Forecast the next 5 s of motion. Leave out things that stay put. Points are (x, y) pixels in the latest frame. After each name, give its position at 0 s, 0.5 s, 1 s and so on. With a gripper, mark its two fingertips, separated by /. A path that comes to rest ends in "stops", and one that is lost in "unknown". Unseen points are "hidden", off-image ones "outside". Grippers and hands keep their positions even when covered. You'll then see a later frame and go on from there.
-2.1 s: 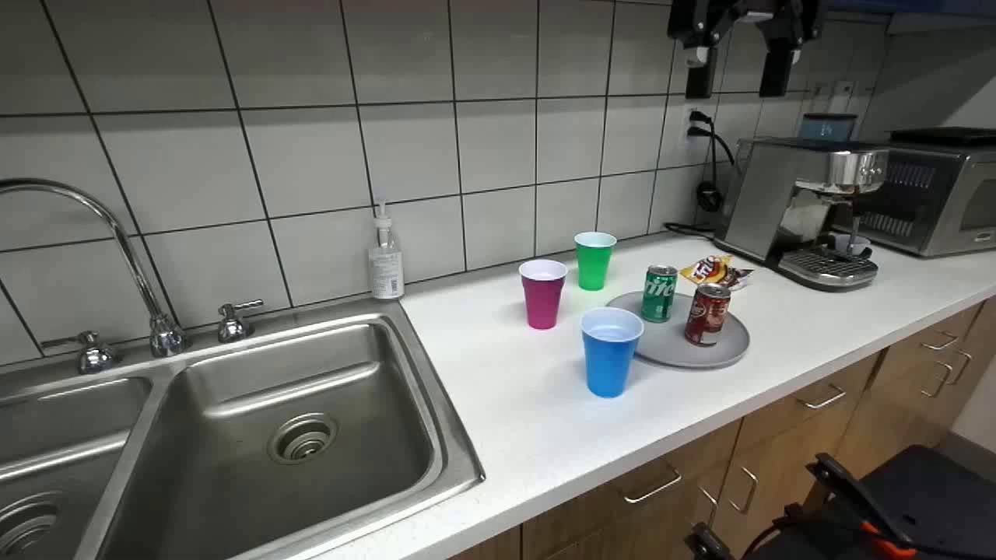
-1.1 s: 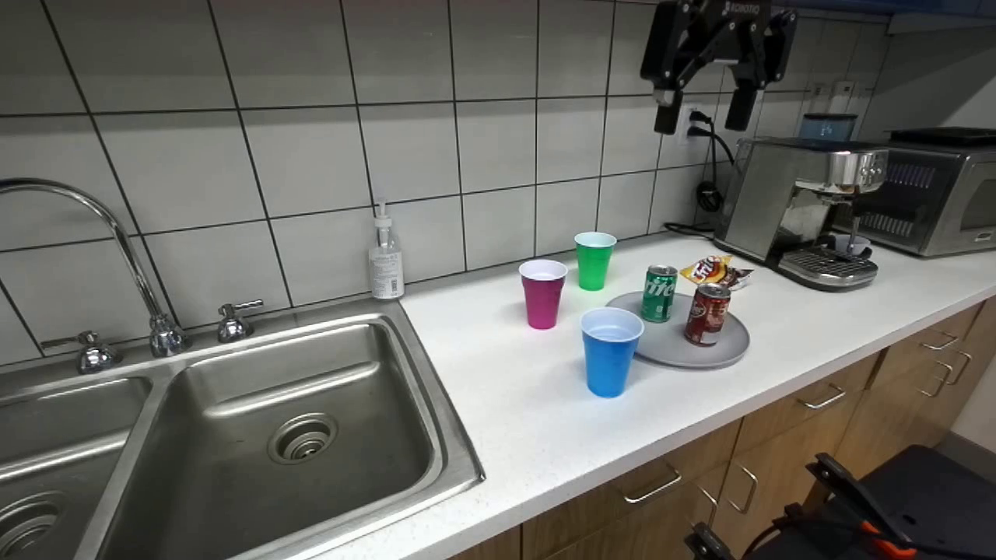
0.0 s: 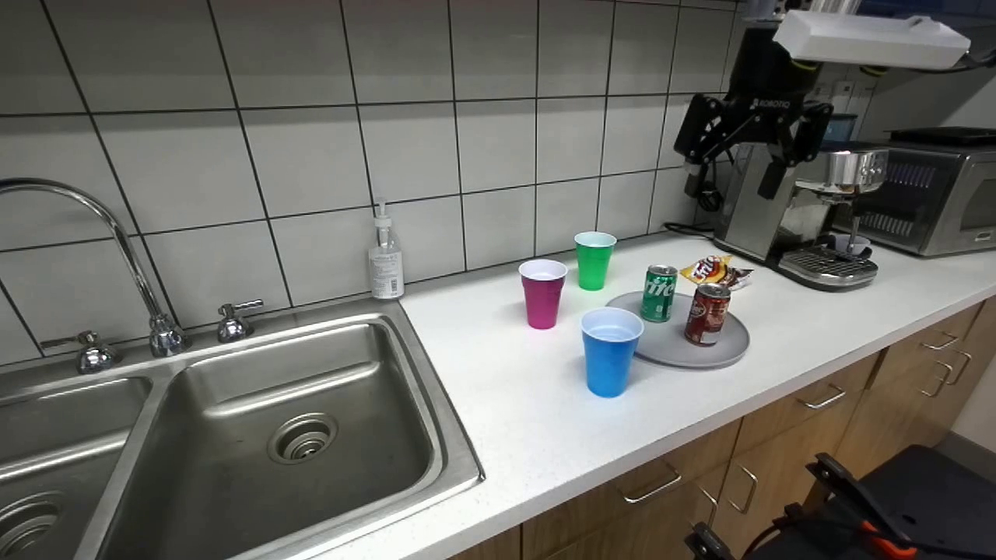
gripper: (761, 195)/(696, 196) (768, 214)/(703, 215) (769, 242)/(704, 242) (772, 255)/(707, 256) (767, 265)/(703, 266) (766, 278)/(704, 279) (761, 287)/(701, 288) (753, 295)/(696, 297) (743, 305)/(687, 304) (734, 311)/(680, 307) (732, 306)/(680, 301)

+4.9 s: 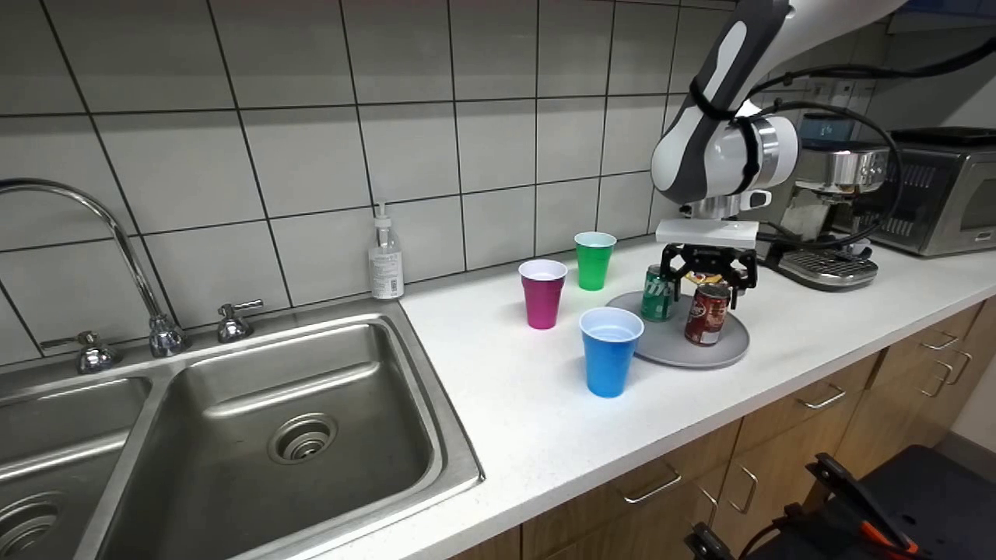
red soda can: (707, 314) (708, 308) (709, 302) (714, 293) (730, 273) (755, 258) (780, 252) (787, 261) (795, 270) (801, 279) (801, 283)
gripper: (732, 306)/(680, 301) (722, 306)/(687, 302) (724, 305)/(688, 301) (736, 289)/(699, 285) (751, 269)/(713, 264) (782, 252)/(743, 247) (804, 249)/(766, 244) (819, 256)/(783, 252) (827, 269)/(792, 265) (826, 274)/(792, 270) (836, 263)/(785, 258)

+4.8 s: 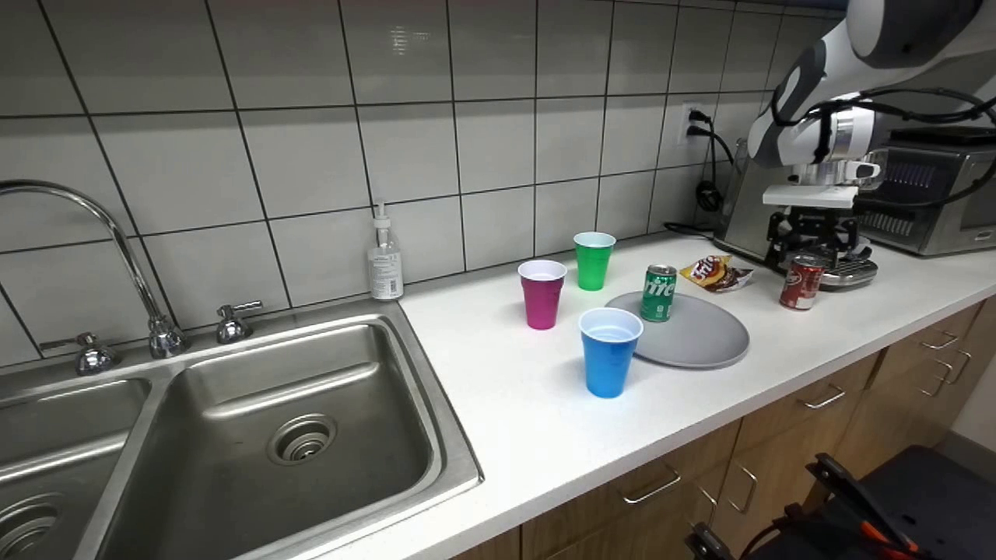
gripper: (833, 268)/(786, 263) (836, 254)/(786, 248) (834, 235)/(782, 230) (809, 237)/(753, 232) (776, 244)/(718, 242) (750, 250)/(691, 251) (748, 252)/(689, 253) (734, 263)/(677, 262) (718, 277)/(665, 276) (706, 285)/(655, 284) (690, 287)/(642, 285)

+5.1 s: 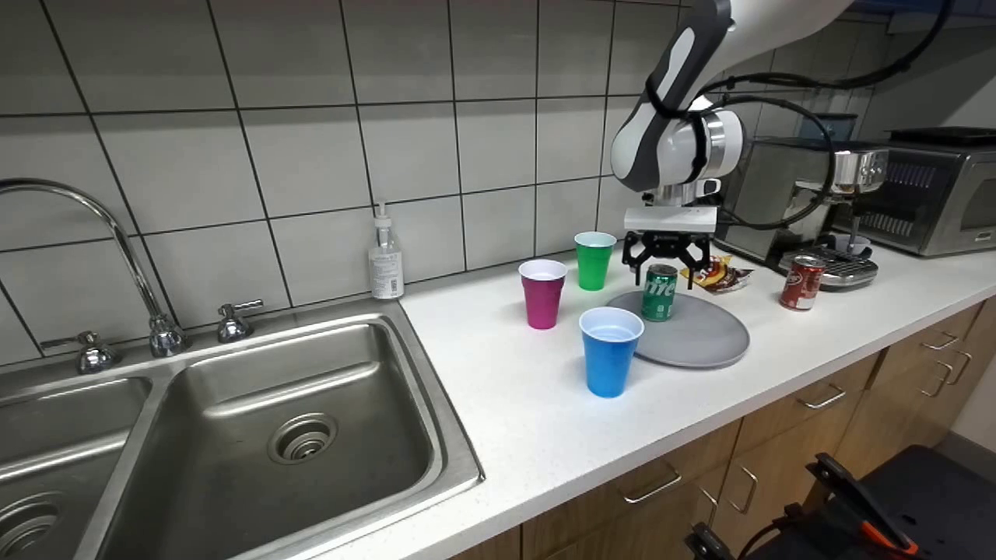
green soda can: (658, 294) (658, 294) (655, 291) (672, 279) (688, 268) (709, 258) (731, 260) (739, 273) (744, 282) stops
gripper: (688, 287)/(640, 285) (680, 287)/(635, 284) (673, 290)/(643, 287) (676, 284)/(646, 281) (694, 269)/(664, 264) (728, 259)/(697, 253) (753, 259)/(722, 253) (765, 274)/(734, 268) (762, 282)/(732, 277) (769, 270)/(723, 262) (759, 252)/(713, 245)

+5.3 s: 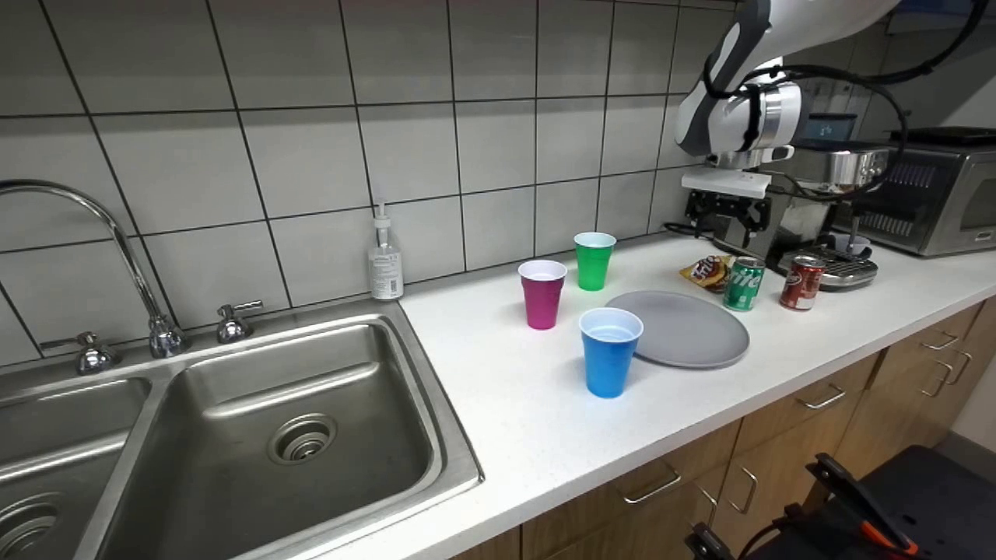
green plastic cup: (593, 260) (593, 260) (593, 260) (593, 260) (593, 260) (593, 260) (593, 260) (592, 259) (593, 255) (600, 252) (616, 252)
gripper: (745, 246)/(700, 238) (715, 246)/(671, 239) (685, 250)/(642, 243) (661, 249)/(620, 241) (647, 248)/(607, 241) (634, 251)/(596, 244) (626, 256)/(597, 251) (614, 255)/(606, 254) (610, 252)/(609, 252) (615, 243)/(614, 243) (635, 247)/(634, 247)

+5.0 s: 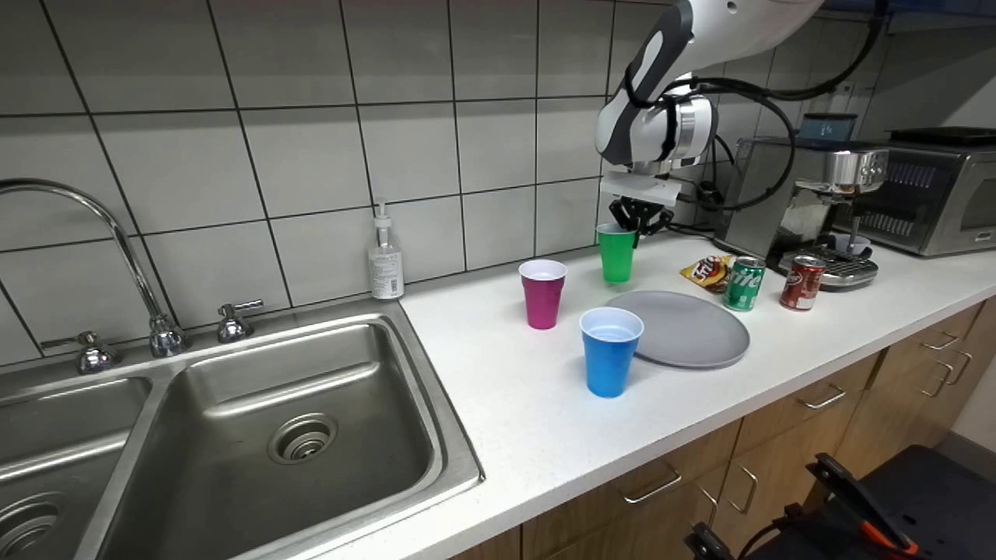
green plastic cup: (616, 252) (642, 262) (659, 271) (668, 277) stops
gripper: (635, 247)/(634, 247) (662, 256)/(661, 256) (682, 266)/(681, 265) (690, 273)/(689, 273) (699, 277)/(680, 273) (712, 262)/(669, 252) (710, 248)/(663, 237) (686, 246)/(638, 236) (652, 248)/(605, 240) (628, 253)/(581, 247) (609, 265)/(562, 261)

